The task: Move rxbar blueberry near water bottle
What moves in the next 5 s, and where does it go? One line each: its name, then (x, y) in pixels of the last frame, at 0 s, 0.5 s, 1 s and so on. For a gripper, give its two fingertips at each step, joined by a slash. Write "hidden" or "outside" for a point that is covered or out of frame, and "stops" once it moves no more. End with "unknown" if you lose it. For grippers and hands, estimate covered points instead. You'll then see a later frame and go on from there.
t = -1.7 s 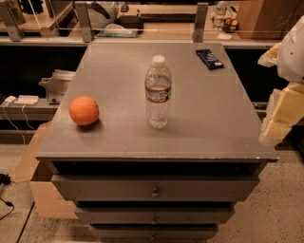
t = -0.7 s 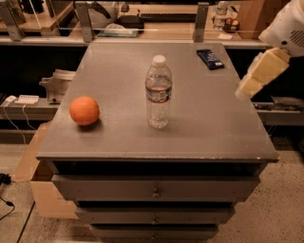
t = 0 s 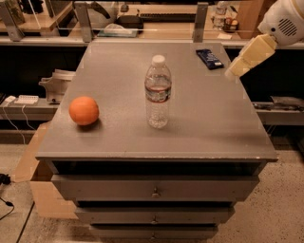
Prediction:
robot gripper: (229, 76)/(259, 29) (216, 67)/(247, 28) (203, 58)/(234, 27) (192, 52)/(224, 27) (188, 53)/(219, 29) (185, 55)/(215, 33) (182, 59)/(212, 38) (182, 62)/(211, 43) (185, 63)/(213, 46) (190, 63)/(213, 49) (194, 62)/(211, 52)

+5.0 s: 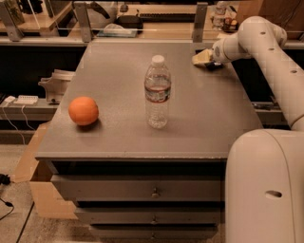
dark blue rxbar snack bar: (209, 59) (208, 59) (203, 54) (197, 48) (191, 41) (190, 44) (190, 48) (190, 59) (190, 78) (190, 87) (190, 96)
robot gripper: (194, 62)/(211, 52) (198, 60)/(208, 54) (197, 56)/(204, 50) (192, 50)/(198, 43) (187, 44)/(193, 37) (186, 47)/(192, 39) (185, 52)/(191, 43) (186, 63)/(189, 53) (186, 83)/(188, 71) (185, 91)/(186, 79) (184, 100)/(185, 87)

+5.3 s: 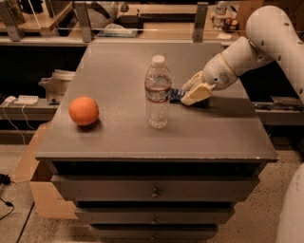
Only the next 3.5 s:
dark blue rxbar snack bar: (189, 98) (185, 97) (185, 99) (187, 103) (188, 106) (189, 109) stops
robot gripper: (183, 102)/(183, 88) (179, 102)/(178, 88) (179, 104)/(177, 89) (181, 107)/(180, 93) (182, 110)/(181, 95) (186, 115)/(185, 92) (193, 120)/(190, 80) (209, 116)/(208, 73)

